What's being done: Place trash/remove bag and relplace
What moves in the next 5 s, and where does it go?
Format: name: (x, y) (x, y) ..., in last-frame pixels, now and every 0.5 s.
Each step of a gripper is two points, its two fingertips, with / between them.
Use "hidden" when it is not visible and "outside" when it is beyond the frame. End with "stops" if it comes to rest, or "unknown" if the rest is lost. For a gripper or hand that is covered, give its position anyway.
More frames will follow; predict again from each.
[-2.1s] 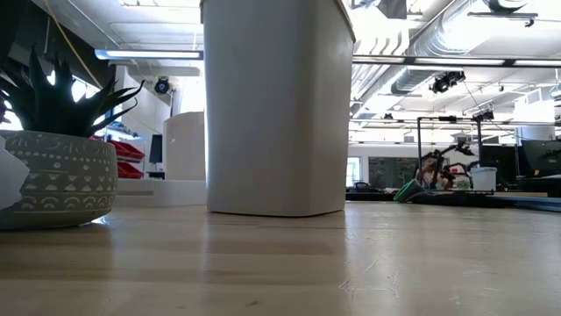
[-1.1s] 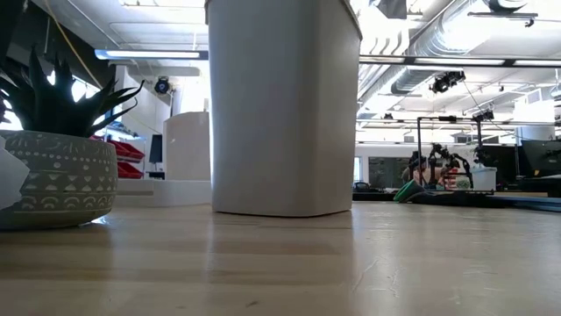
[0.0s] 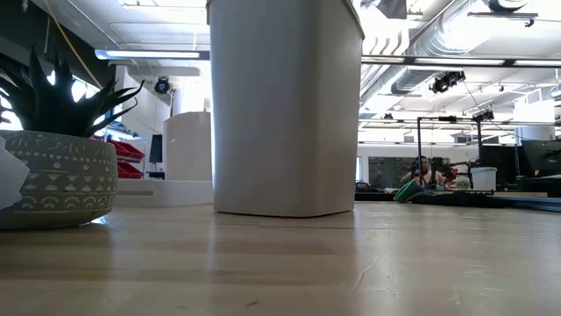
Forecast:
blue trash bag with pink drawstring: hidden hidden hidden hidden hidden hidden hidden hidden (168, 20) (143, 42) (123, 70)

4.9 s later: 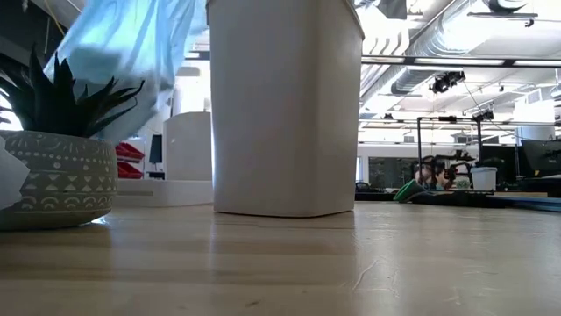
blue trash bag with pink drawstring: (123, 60) (122, 89) (121, 88) (117, 79) (107, 85) (97, 90) (95, 92) (98, 96) stops
white trash bag with blue drawstring: (9, 176) (9, 176) (9, 176) (9, 176) (9, 176) (9, 176) (9, 176) (9, 176) (7, 140) (4, 97) (62, 124)
robot's left gripper: outside (133, 40)/(134, 38) (146, 16)/(152, 2) outside outside outside outside outside outside outside outside

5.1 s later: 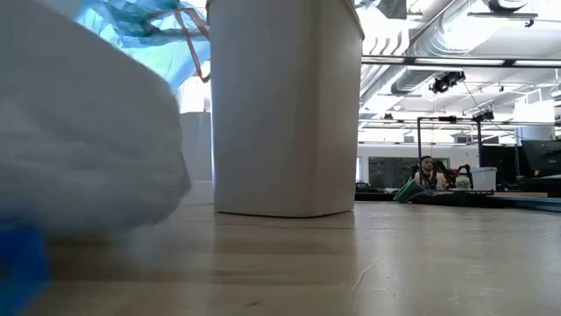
white plastic trash bin: (285, 98) (293, 98) (353, 104) (398, 136) (417, 163) stops
blue trash bag with pink drawstring: (98, 97) (100, 97) (111, 105) (118, 117) (121, 125) stops
white trash bag with blue drawstring: (77, 133) (70, 128) (70, 124) stops
robot's left gripper: outside outside outside outside outside outside outside outside (307, 57)/(310, 37) (331, 57)/(328, 35) (343, 42)/(339, 17)
robot's right gripper: outside outside outside outside outside outside outside/(248, 21) (334, 25)/(349, 37) (388, 61)/(402, 68) (401, 103)/(412, 109) (396, 111)/(410, 115)

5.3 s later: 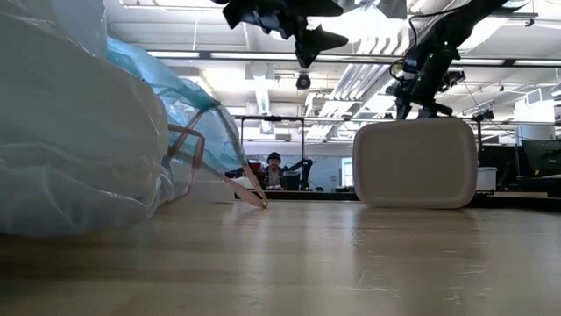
white plastic trash bin: (415, 163) (423, 161) (431, 159) (435, 158) (436, 158) (428, 152) (412, 141) (414, 131) (416, 115) (407, 110) (397, 105)
robot's left gripper: (344, 41)/(339, 15) (341, 52)/(338, 28) (342, 100)/(342, 78) (371, 67)/(362, 32) (382, 153)/(388, 133) (359, 170)/(368, 155) (320, 190)/(328, 184) (323, 185)/(329, 181) (320, 185)/(327, 182) (299, 147)/(303, 142) (262, 51)/(263, 42)
robot's right gripper: (395, 126)/(409, 131) (396, 127)/(409, 134) (390, 120)/(401, 129) (391, 120)/(401, 129) (395, 120)/(405, 129) (394, 121)/(404, 130) (387, 117)/(394, 124) (385, 93)/(386, 95) (374, 49)/(374, 49) (361, 61)/(361, 61) (364, 45)/(365, 45)

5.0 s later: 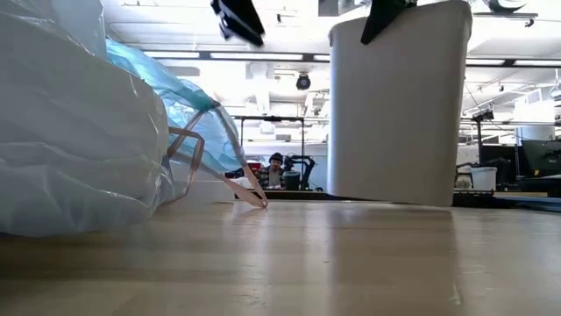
white trash bag with blue drawstring: (70, 123) (70, 123) (70, 123) (70, 123) (70, 123) (70, 123) (71, 122) (72, 123) (81, 84) (97, 30) (83, 16)
robot's left gripper: (262, 51)/(263, 42) (228, 14)/(226, 2) outside outside outside outside outside outside outside outside outside
robot's right gripper: (364, 45)/(365, 45) (358, 25)/(363, 29) (355, 13)/(361, 14) outside outside outside outside outside outside outside outside

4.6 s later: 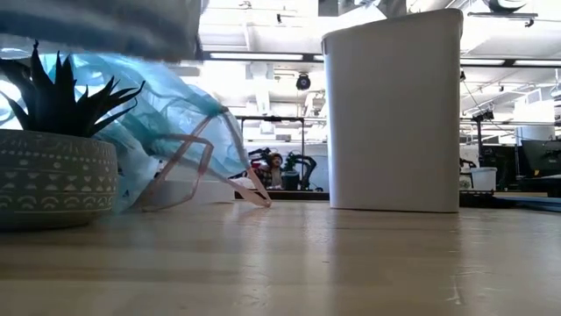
white trash bag with blue drawstring: (101, 19) (87, 18) (101, 28) (102, 26) (128, 14) (184, 9) (381, 154) (373, 167) stops
robot's left gripper: outside outside outside outside outside outside outside outside outside (267, 26)/(267, 25) (274, 19)/(274, 18)

